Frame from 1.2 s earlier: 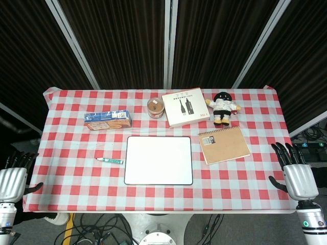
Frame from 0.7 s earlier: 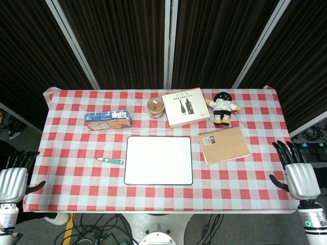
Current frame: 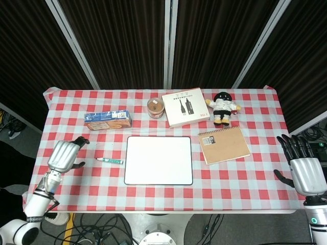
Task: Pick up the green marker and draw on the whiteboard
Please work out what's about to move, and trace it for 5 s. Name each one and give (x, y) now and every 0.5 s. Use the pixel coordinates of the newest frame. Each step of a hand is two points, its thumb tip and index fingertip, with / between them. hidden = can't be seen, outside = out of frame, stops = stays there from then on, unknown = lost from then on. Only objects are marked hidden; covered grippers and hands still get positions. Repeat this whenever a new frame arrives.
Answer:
green marker: (110, 161) (110, 161) (110, 161) (110, 160) (110, 159) (122, 153) (139, 152) (141, 153) (148, 154) (156, 154) (149, 154)
left robot hand: (84, 163)/(89, 142) (106, 161)/(111, 148) (114, 162)/(118, 152) (115, 162)/(119, 153) (117, 161)/(120, 153) (127, 155)/(127, 148) (144, 154)/(144, 147) (146, 154)/(146, 148) (153, 155)/(153, 149) (160, 156)/(160, 149) (153, 156)/(153, 149)
right robot hand: (275, 170)/(277, 137) (277, 172)/(280, 139) (279, 174)/(283, 140) (280, 175)/(284, 141) (280, 176)/(285, 142) stops

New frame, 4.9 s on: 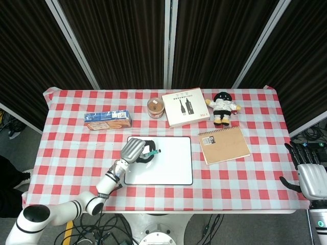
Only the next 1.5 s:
green marker: (149, 154) (148, 156) (145, 163) (141, 155)
left robot hand: (153, 156)/(153, 149) (152, 158)/(152, 151) (149, 165)/(148, 158) (145, 157)/(145, 150)

